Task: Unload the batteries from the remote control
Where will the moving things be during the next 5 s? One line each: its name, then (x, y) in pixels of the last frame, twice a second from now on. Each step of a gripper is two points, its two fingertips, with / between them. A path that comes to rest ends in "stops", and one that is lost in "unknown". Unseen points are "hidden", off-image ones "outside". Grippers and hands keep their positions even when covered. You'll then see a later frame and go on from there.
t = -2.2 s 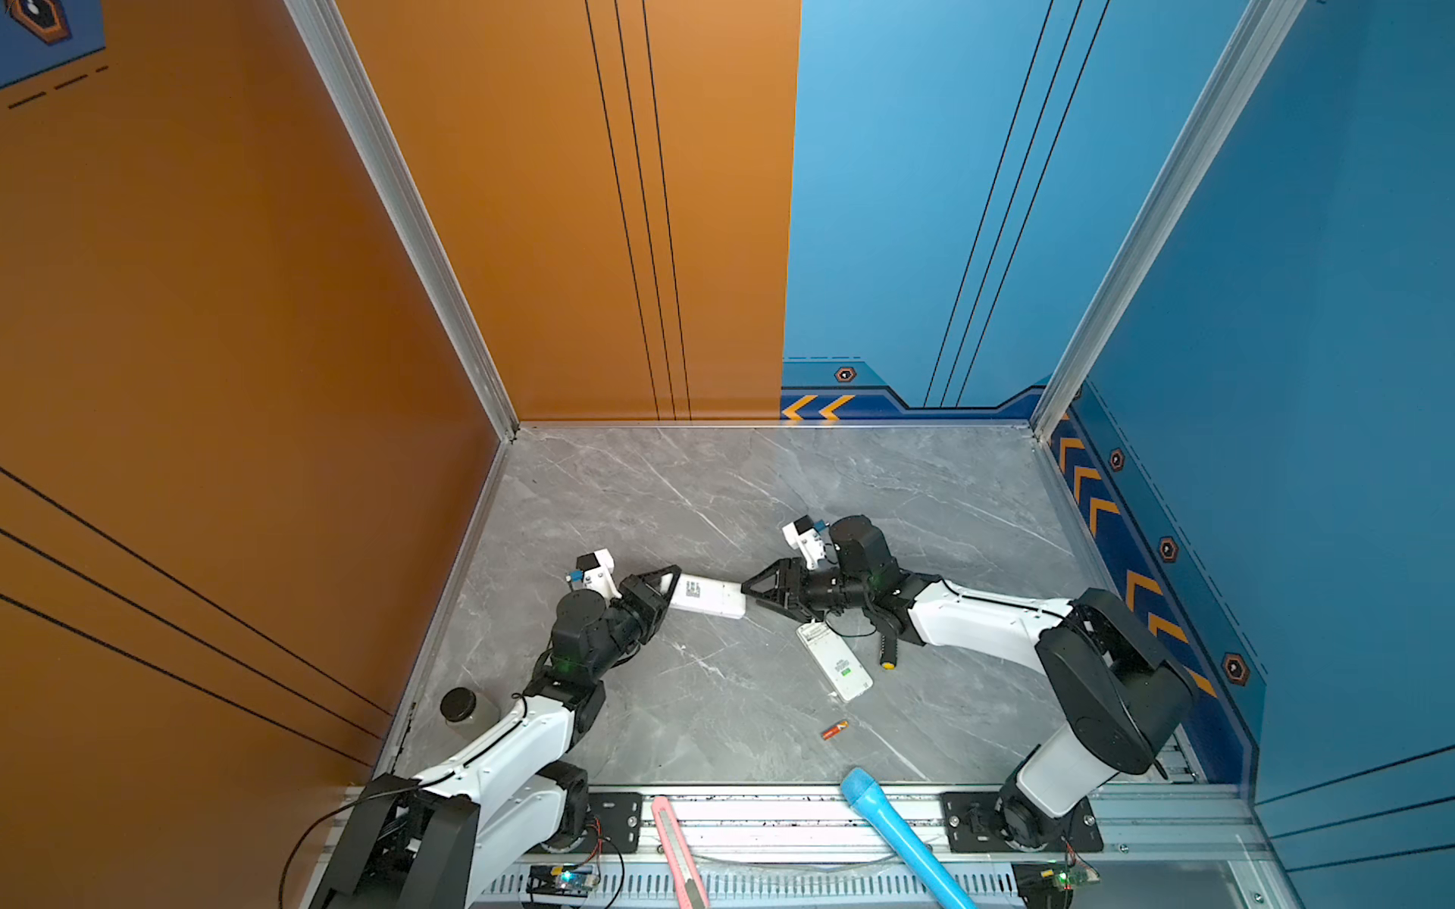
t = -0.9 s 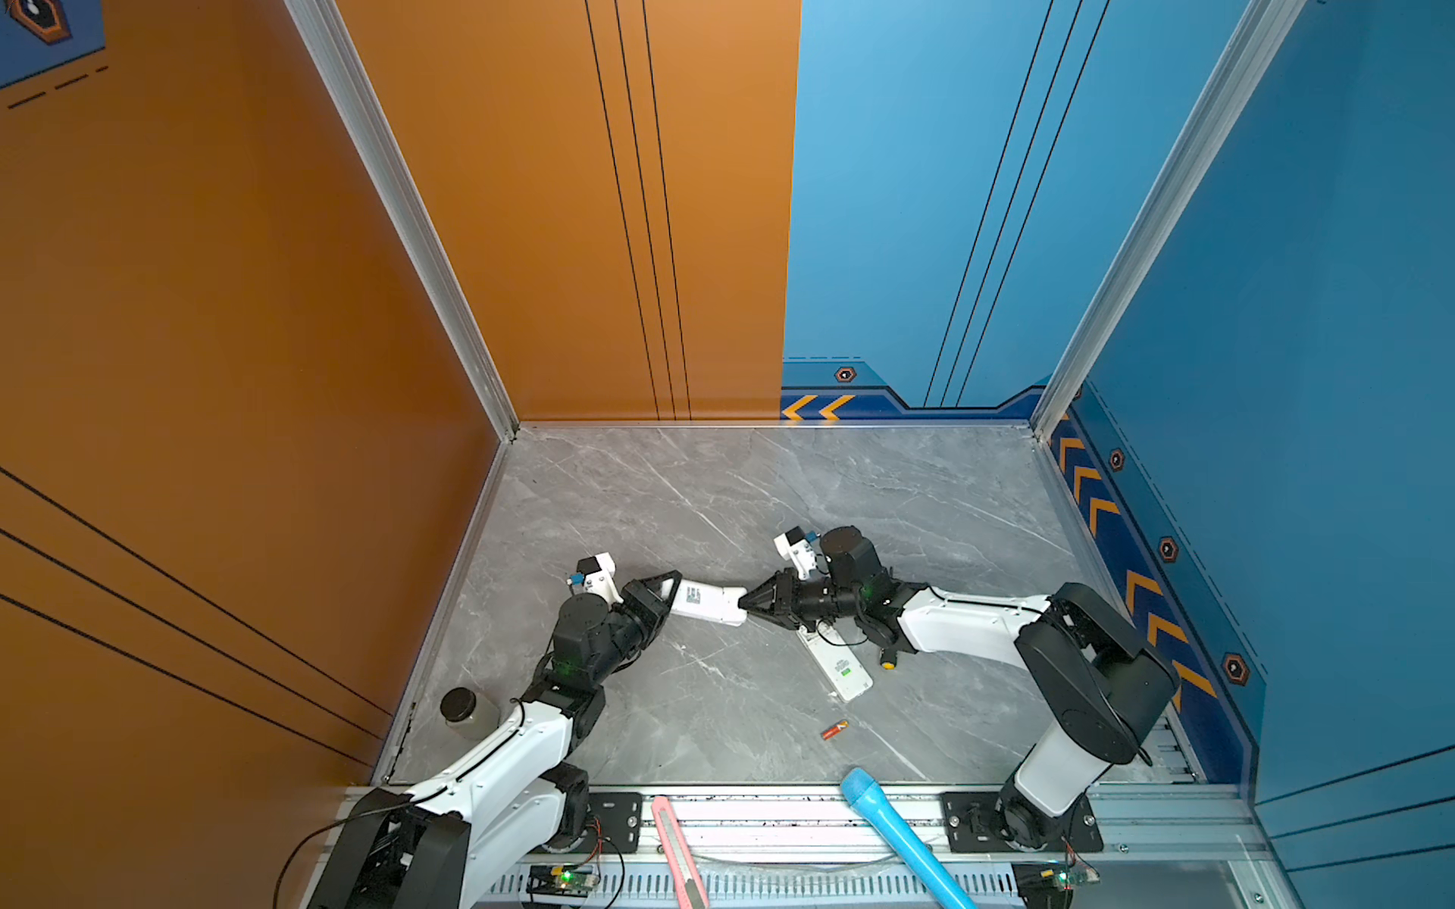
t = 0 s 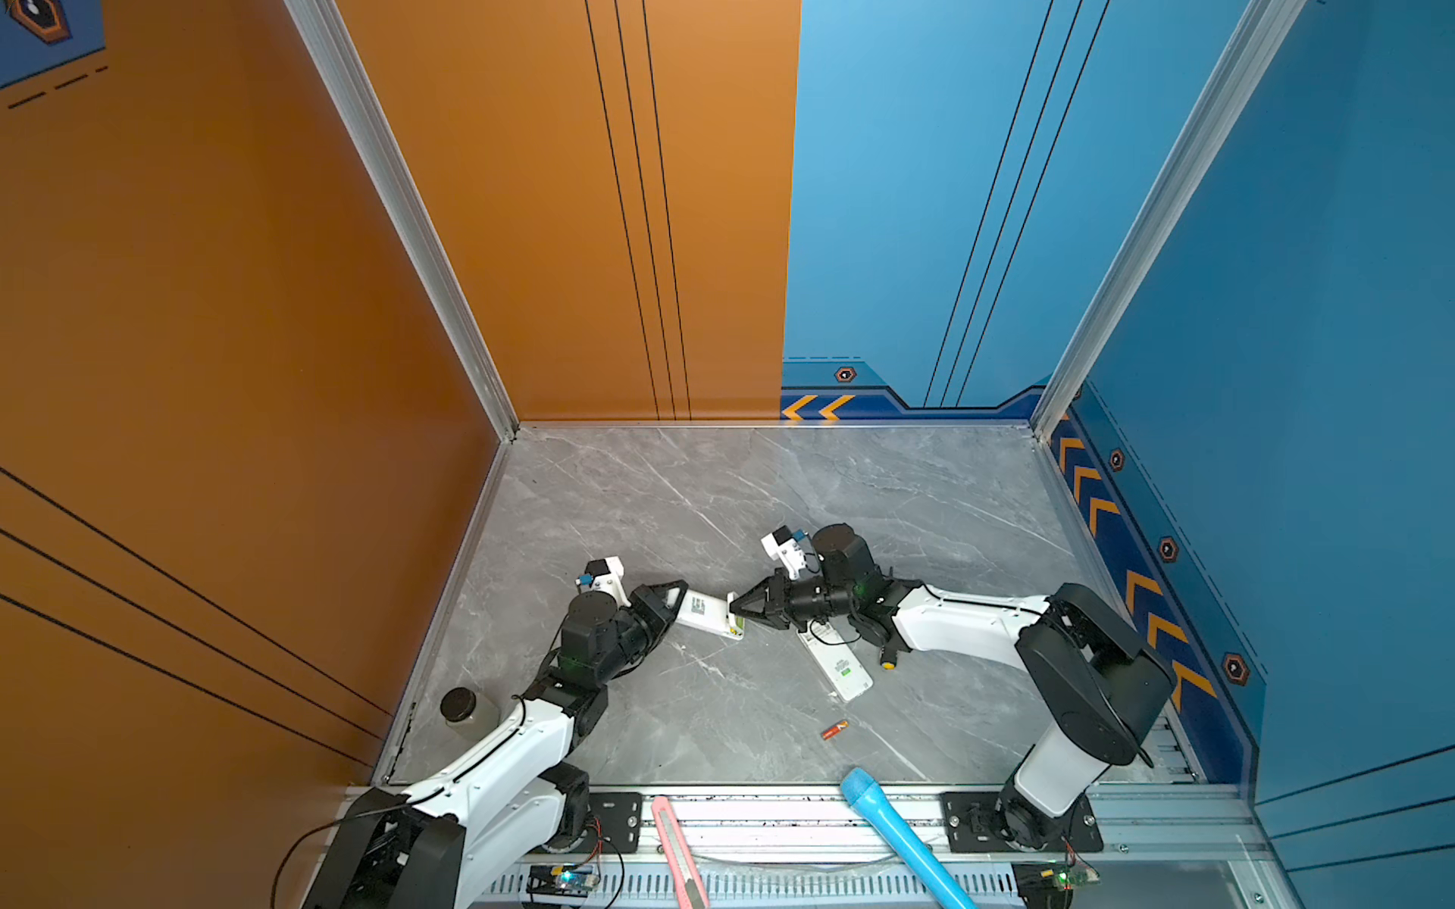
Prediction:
white remote with yellow batteries: (707, 614) (682, 614) (684, 614) (693, 614) (708, 614) (723, 614) (721, 612) (720, 617) (720, 631) (741, 685) (746, 695)
robot's left gripper: (682, 590)/(686, 585) (656, 592)/(659, 586) (659, 589)/(662, 584) (659, 589)/(662, 584) (685, 588)/(688, 584) (706, 585)/(710, 581) (709, 584)/(712, 581) (708, 589)/(711, 584) (672, 602)/(690, 571) (630, 632)/(667, 592) (627, 626)/(668, 589)
robot's right gripper: (731, 608)/(732, 609) (749, 591)/(750, 591) (750, 613)/(752, 613) (733, 600)/(762, 602) (739, 616)/(774, 598) (724, 642)/(748, 607) (712, 629)/(729, 598) (712, 635)/(725, 609) (719, 639)/(733, 611) (747, 698)/(745, 662) (754, 714)/(743, 680)

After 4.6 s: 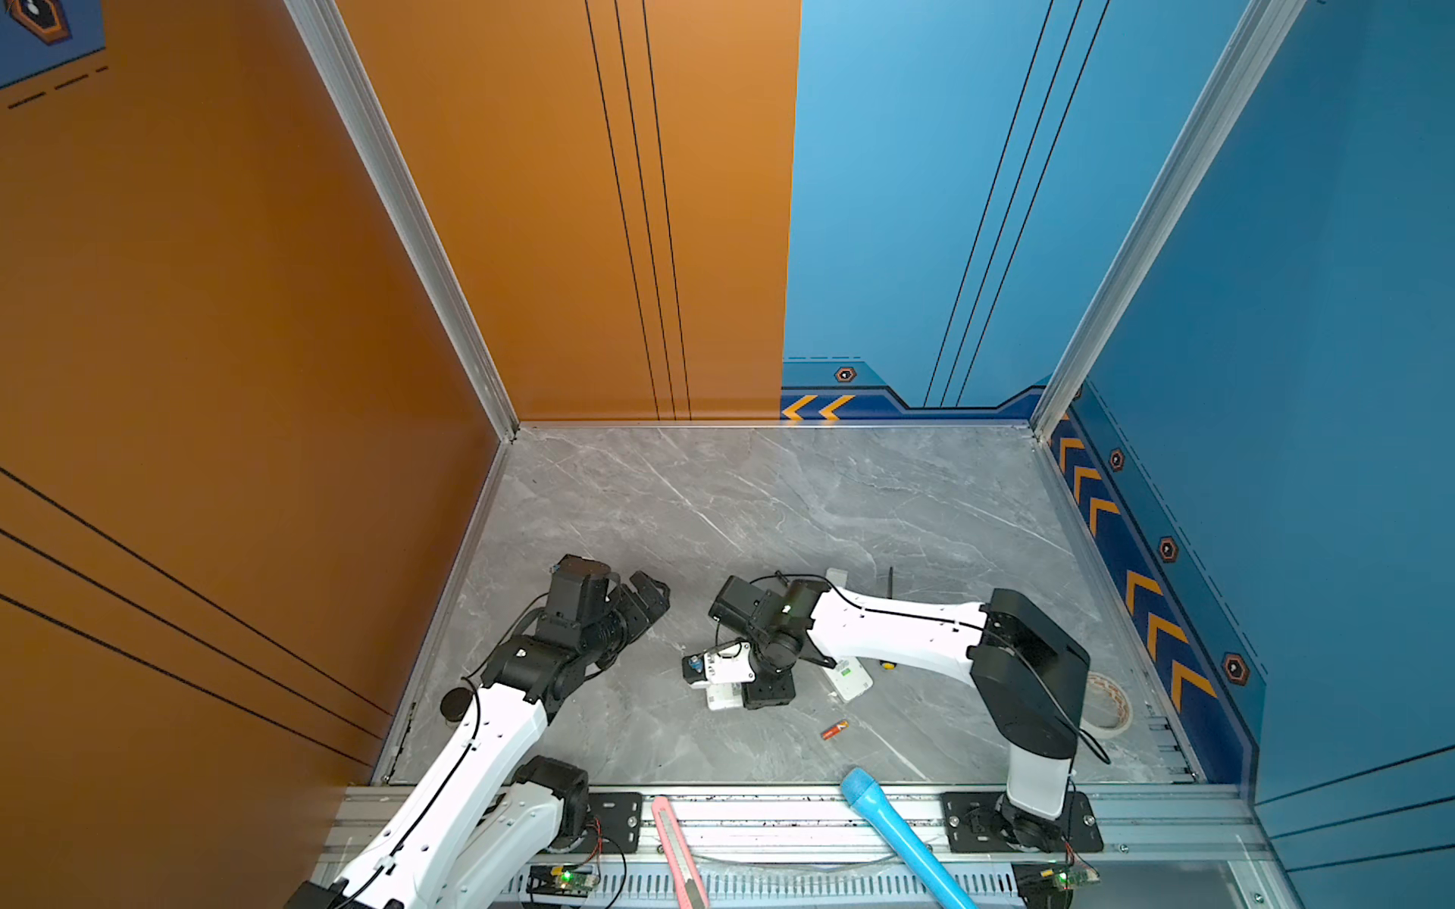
black and yellow screwdriver: (889, 623) (889, 623) (889, 623) (889, 623) (890, 623) (890, 624) (874, 592) (842, 544) (818, 566) (810, 576) (806, 556)
robot's left gripper: (629, 628)/(667, 590) (627, 626)/(668, 589) (630, 617)/(673, 583) (703, 583)/(749, 562) (714, 577)/(759, 558) (720, 573)/(759, 555) (761, 554)/(785, 533) (793, 507)/(808, 479) (800, 533)/(814, 511) (793, 544)/(794, 542) (754, 543)/(754, 541)
robot's right gripper: (752, 706)/(747, 670) (755, 714)/(743, 678) (745, 644)/(764, 597) (893, 626)/(920, 638) (880, 623)/(905, 634) (877, 633)/(895, 640) (878, 617)/(891, 618) (854, 578)/(867, 571) (829, 589)/(840, 579) (831, 594)/(841, 583) (816, 512)/(857, 501)

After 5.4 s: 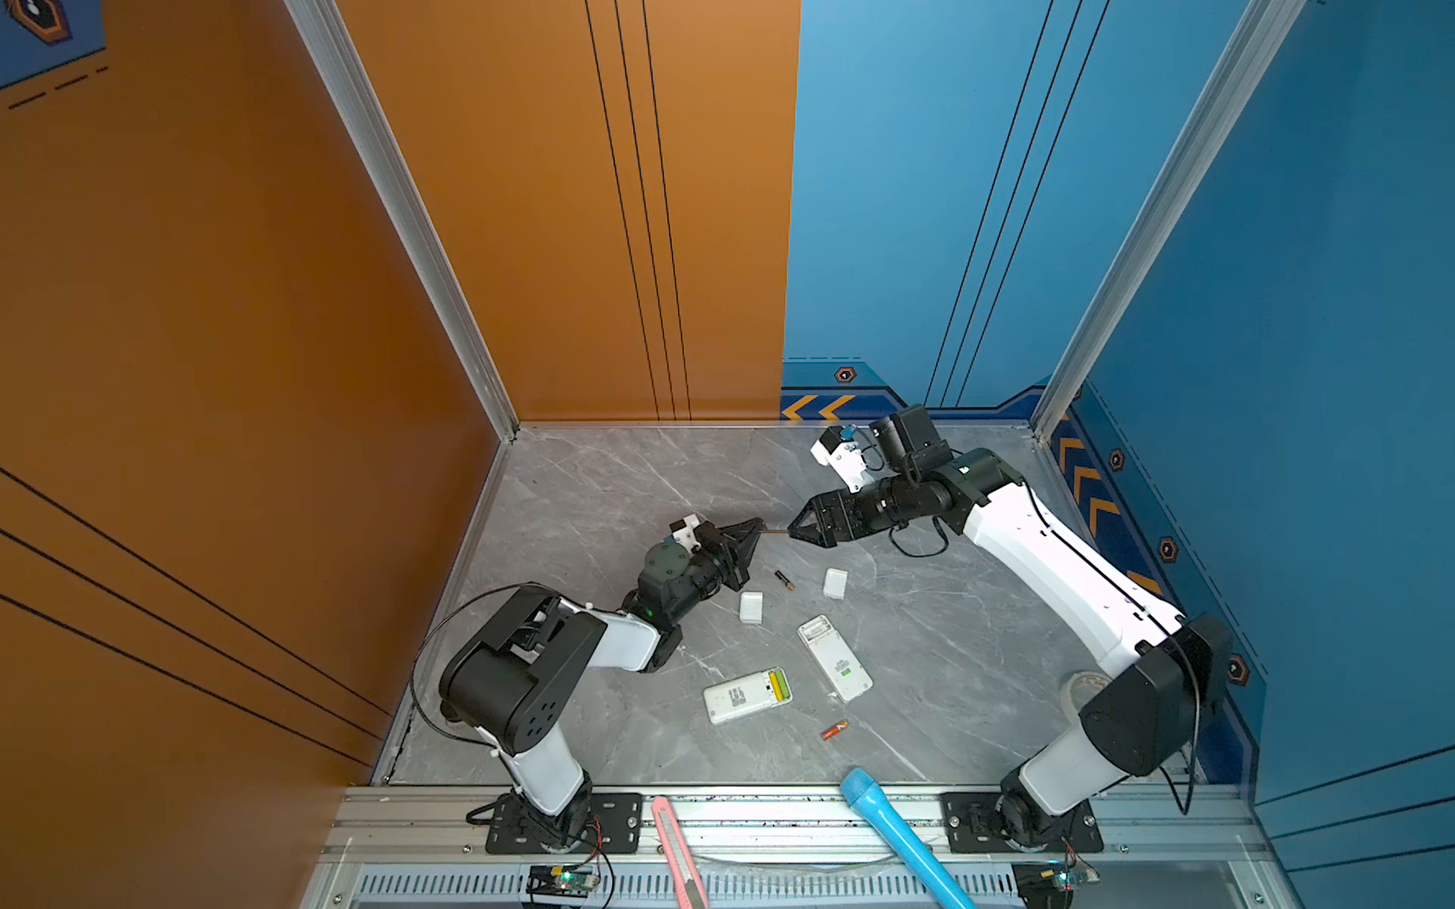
black and yellow screwdriver: (803, 534) (810, 523) (812, 523) (812, 523) (840, 553) (879, 604) (876, 629) (866, 628) (862, 627) (838, 629) (818, 632)
robot's left gripper: (762, 522)/(762, 520) (768, 513)/(767, 511) (771, 513)/(771, 511) (770, 511)/(769, 510) (744, 535)/(729, 495) (705, 532)/(753, 518) (701, 678)/(755, 708) (698, 689)/(744, 728) (704, 696)/(737, 722) (707, 702)/(736, 718) (708, 694)/(737, 709)
robot's right gripper: (792, 532)/(829, 521) (798, 531)/(831, 516) (801, 536)/(824, 526) (804, 533)/(810, 530) (843, 552)/(853, 549) (881, 618)/(894, 613) (881, 651)/(894, 646) (864, 642)/(878, 638) (860, 638)/(874, 634) (851, 637)/(864, 633) (818, 654)/(828, 644)

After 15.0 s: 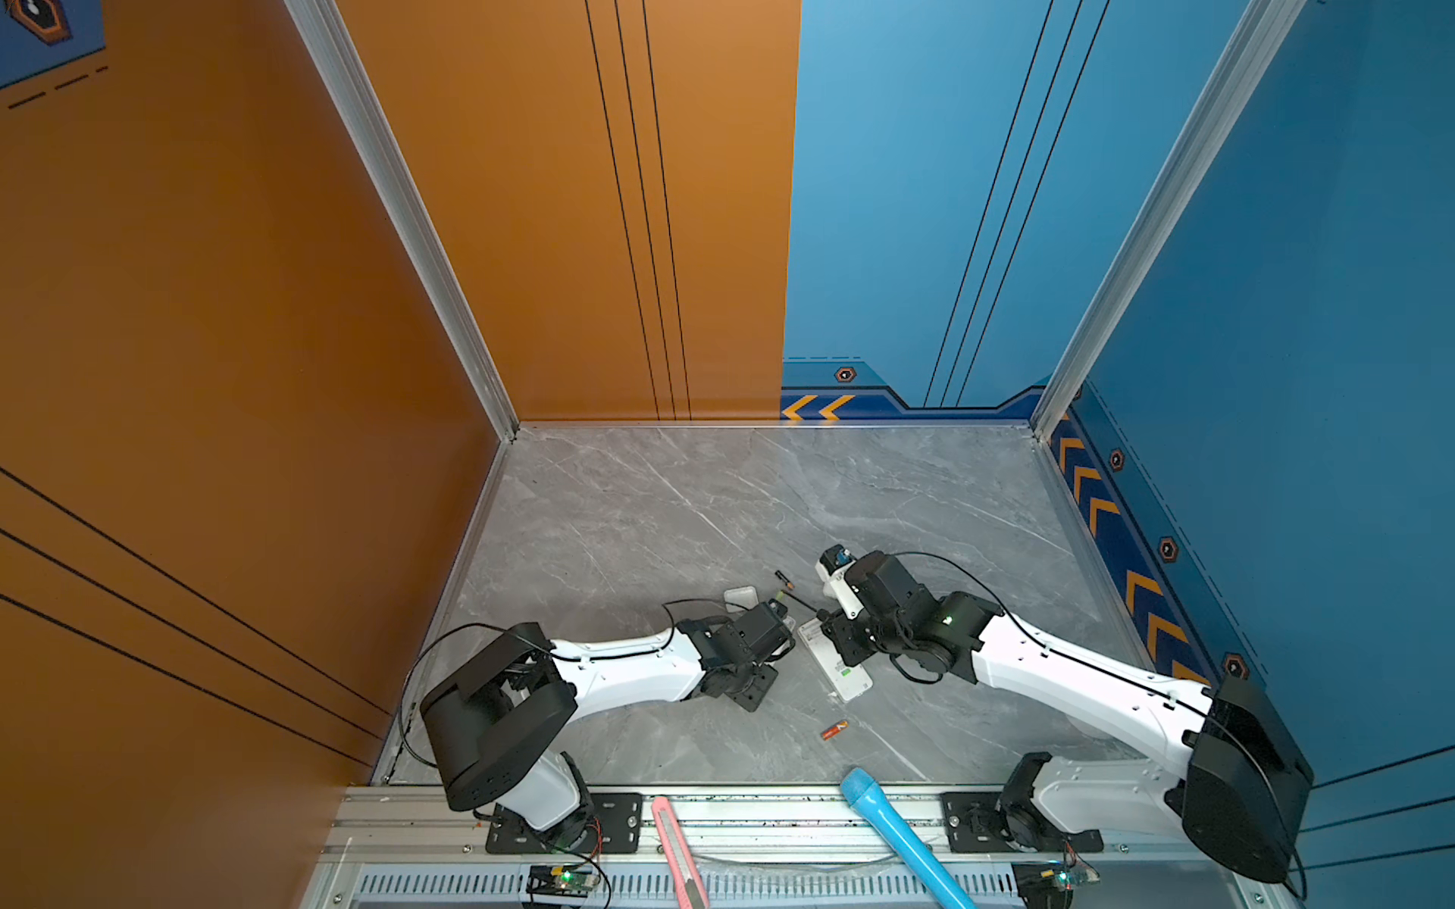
white remote with yellow batteries: (762, 643) (784, 656) (783, 665) (772, 677) (766, 680) (769, 681) (763, 676) (755, 671) (747, 666) (728, 666) (718, 666)
black and yellow screwdriver: (825, 618) (832, 619) (846, 637) (854, 658) (850, 659) (843, 654) (842, 640) (833, 636) (824, 631) (809, 625) (800, 623)
robot's left gripper: (739, 672)/(764, 691) (759, 672)/(782, 694) (758, 675)/(782, 696) (735, 705)/(761, 725) (725, 704)/(753, 725) (733, 700)/(757, 722) (717, 685)/(752, 716) (698, 680)/(739, 710) (711, 680)/(757, 717) (684, 678)/(736, 706) (688, 688)/(740, 712)
robot's right gripper: (824, 631)/(836, 624) (829, 623)/(840, 617) (847, 659)/(859, 653) (857, 668)/(870, 662) (845, 684)/(857, 678) (839, 671)/(850, 662) (839, 649)/(850, 642) (818, 646)/(829, 640) (820, 644)/(832, 638) (797, 631)/(808, 626) (783, 647)/(794, 642)

